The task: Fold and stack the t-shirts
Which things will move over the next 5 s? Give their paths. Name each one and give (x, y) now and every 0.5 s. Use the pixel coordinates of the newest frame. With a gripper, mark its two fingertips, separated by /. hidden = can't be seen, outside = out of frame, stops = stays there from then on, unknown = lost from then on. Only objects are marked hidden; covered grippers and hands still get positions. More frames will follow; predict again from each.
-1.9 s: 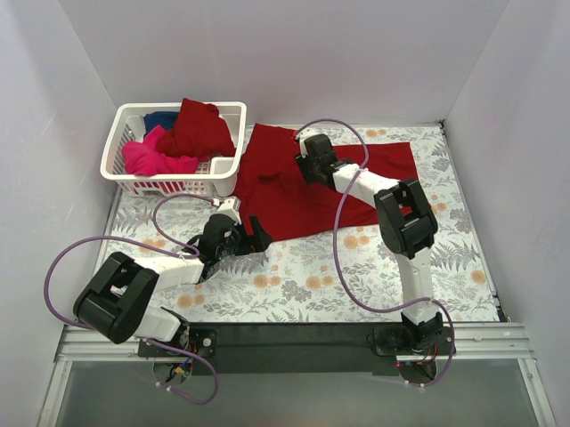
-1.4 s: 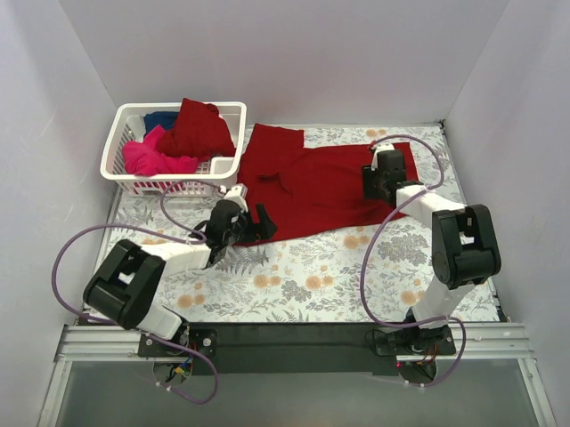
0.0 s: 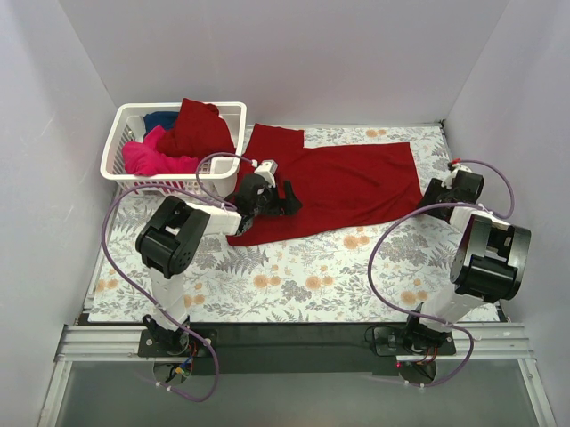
robot's left gripper: (289, 211)/(303, 198) (287, 213)/(300, 200) (285, 215)/(298, 202) (282, 220)/(295, 207) (282, 222)/(295, 209) (281, 224)/(294, 211) stops
robot's right gripper: (420, 205)/(429, 208) (428, 208)/(428, 208) (441, 215)/(444, 216) (408, 187)/(419, 188) (392, 183)/(401, 184) (398, 183)/(408, 183) (401, 184)/(410, 185) (406, 184)/(406, 184) (410, 184)/(411, 184) (408, 183)/(408, 183) (417, 176)/(417, 176)

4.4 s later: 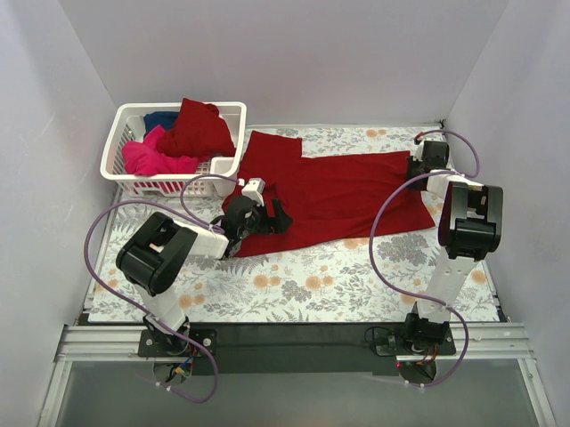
robot's left gripper: (279, 227)/(292, 214) (279, 227)/(292, 214) (279, 223)/(293, 210) (294, 192)/(309, 182) (298, 192)/(309, 187) (305, 188)/(305, 188) (304, 188)/(304, 188) (302, 184)/(302, 184) (301, 182)/(302, 182) (300, 184)/(304, 182) (301, 185)/(308, 182)
robot's right gripper: (408, 183)/(408, 183) (417, 176)/(417, 176) (419, 177)/(419, 177) (416, 179)/(416, 179) stops

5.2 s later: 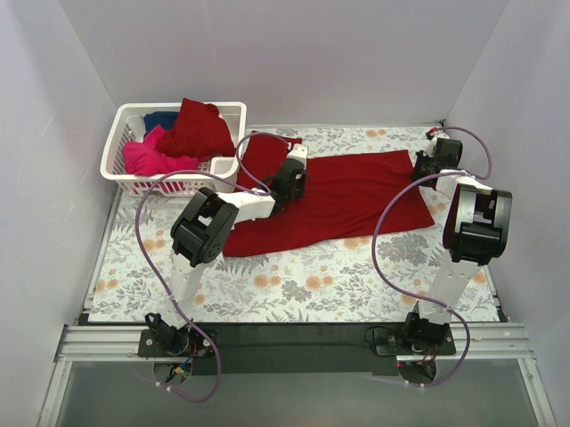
dark red t-shirt: (322, 195) (322, 195) (322, 195) (322, 195) (322, 194) (322, 194) (322, 194) (322, 194) (323, 194) (325, 201) (325, 215)
robot's left gripper: (303, 185)/(307, 183) (305, 185)/(305, 185) (303, 183)/(303, 183) (298, 177)/(298, 177) (292, 167)/(292, 167) (291, 162)/(291, 162) (286, 162)/(298, 156) (289, 181)/(303, 173) (318, 214)/(332, 208) (318, 224)/(332, 219) (312, 249)/(324, 243)
robot's right gripper: (412, 177)/(412, 177) (411, 178)/(411, 178) (412, 179)/(412, 179) (413, 178)/(413, 178) (415, 177)/(415, 177) (415, 177)/(415, 177) (413, 175)/(420, 176) (393, 183)/(402, 184) (377, 200)/(384, 201) (387, 211)/(394, 213) (388, 234)/(395, 237)

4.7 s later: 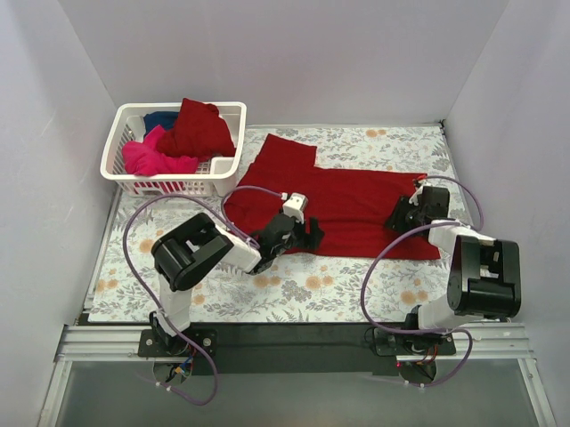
dark red t-shirt: (324, 206) (326, 224) (328, 242) stops
robot's left gripper: (313, 235)/(326, 230) (317, 265)/(328, 260) (311, 259)/(330, 254) (266, 215)/(280, 207) (270, 210)/(280, 205) (273, 215)/(280, 211) (274, 219)/(278, 217) (274, 218)/(274, 218) (265, 206)/(265, 206) (258, 207)/(260, 206) (269, 164)/(279, 158)
robot's right gripper: (387, 224)/(394, 226) (392, 243)/(400, 247) (408, 205)/(418, 209) (402, 175)/(412, 178) (403, 171)/(413, 174) stops

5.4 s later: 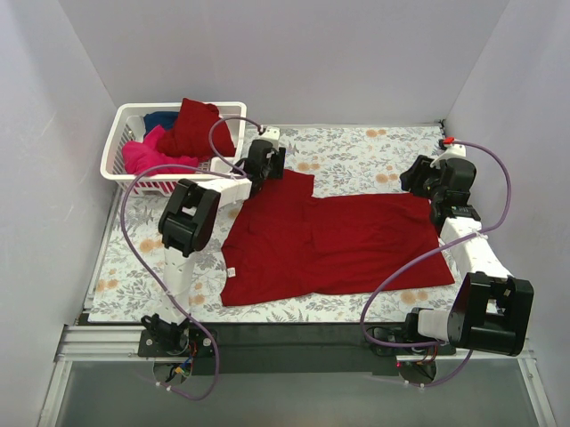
robot's left gripper: (273, 168)/(284, 163) (265, 164)/(276, 158) (269, 165)/(275, 162) (270, 166)/(270, 166) (269, 168)/(269, 168) (269, 164)/(269, 164) (268, 167)/(268, 167) (268, 167)/(268, 167) (266, 165)/(266, 165) (260, 178)/(260, 178) (257, 192)/(257, 192)
robot's right gripper: (404, 175)/(415, 177) (402, 175)/(413, 177) (402, 174)/(413, 177) (404, 174)/(415, 177) (407, 176)/(419, 179) (413, 186)/(425, 189) (417, 184)/(428, 188) (418, 189)/(427, 193) (424, 192)/(424, 192) (427, 191)/(427, 191) (430, 199)/(430, 199)

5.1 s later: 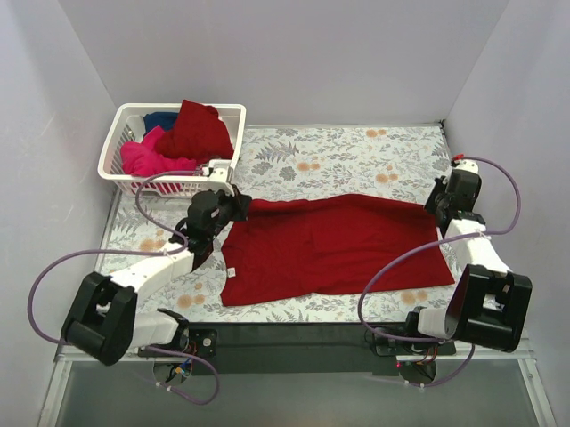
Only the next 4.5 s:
dark red t-shirt: (331, 249) (332, 254) (333, 259) (333, 263) (333, 263) (333, 262) (333, 259) (336, 242) (336, 229) (336, 229)
robot's left gripper: (256, 198)/(256, 198) (253, 219)/(253, 219) (241, 228)/(241, 228) (242, 240)/(242, 240) (240, 246)/(246, 239) (255, 248)/(264, 239) (268, 240)/(278, 230) (277, 219)/(287, 209) (284, 202)/(295, 193) (297, 208)/(306, 205)
robot's right gripper: (432, 200)/(432, 200) (437, 214)/(437, 214) (450, 225)/(450, 225) (459, 236)/(459, 236) (449, 232)/(467, 243) (413, 224)/(427, 229) (399, 234)/(410, 238) (403, 217)/(414, 222) (404, 208)/(415, 213) (403, 201)/(415, 206)

